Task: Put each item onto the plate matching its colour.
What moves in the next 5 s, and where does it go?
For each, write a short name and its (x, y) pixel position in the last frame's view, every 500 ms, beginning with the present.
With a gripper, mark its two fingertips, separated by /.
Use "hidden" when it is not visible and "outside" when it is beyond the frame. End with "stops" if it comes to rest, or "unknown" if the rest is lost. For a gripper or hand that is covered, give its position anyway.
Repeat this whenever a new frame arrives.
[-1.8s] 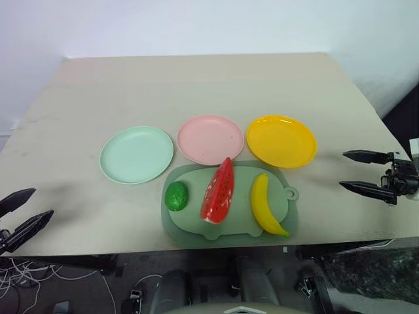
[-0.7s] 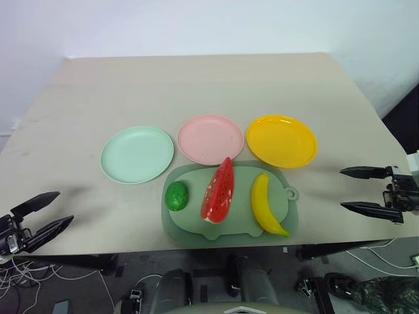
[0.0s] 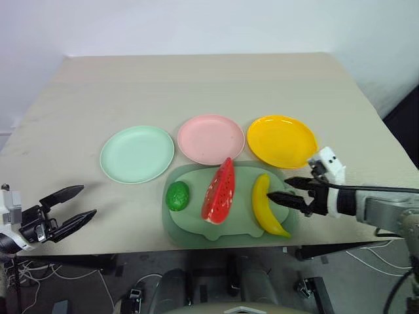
yellow banana: (264, 207) (264, 207) (264, 198) (276, 168) (288, 138) (289, 135) (288, 137) stops
left gripper: (84, 186)/(97, 210) (89, 186)/(100, 211) (89, 185)/(101, 209) (99, 182)/(109, 208) (108, 179)/(117, 206) (110, 179)/(119, 207) (111, 178)/(119, 206) (112, 175)/(120, 203) (113, 178)/(121, 206) (114, 183)/(123, 210) (116, 184)/(125, 212)
right gripper: (284, 181)/(266, 195) (268, 196)/(249, 209) (270, 191)/(257, 207) (281, 164)/(268, 175) (292, 136)/(279, 143) (293, 133)/(277, 140) (273, 135)/(266, 150) (240, 134)/(252, 165) (223, 155)/(243, 183) (210, 180)/(234, 200) (202, 195)/(229, 209)

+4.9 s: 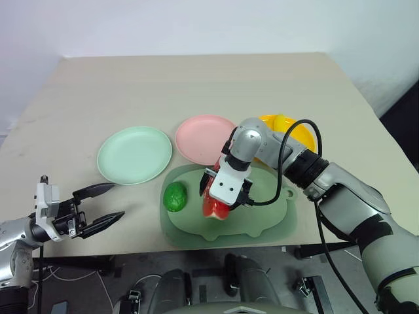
red watermelon slice: (217, 189) (224, 187) (226, 177) (223, 157) (220, 144) (218, 141) (217, 141) (219, 141) (219, 141) stops
green lime: (175, 197) (175, 197) (175, 197) (173, 197) (172, 198) (174, 198) (176, 197) (178, 196) (180, 184) (175, 155) (139, 150)
left gripper: (115, 184)/(125, 212) (117, 182)/(127, 210) (119, 181)/(129, 209) (120, 181)/(130, 208) (123, 181)/(132, 207) (127, 179)/(136, 206) (148, 179)/(161, 203) (171, 180)/(190, 199) (178, 172)/(199, 187) (170, 144)/(192, 156) (134, 140)/(156, 149)
right gripper: (200, 195)/(228, 209) (207, 195)/(231, 209) (212, 184)/(230, 199) (214, 160)/(225, 174) (225, 135)/(230, 154) (250, 110)/(251, 141) (269, 139)/(272, 170) (275, 159)/(278, 192) (274, 165)/(278, 198) (268, 162)/(272, 196) (266, 160)/(267, 193)

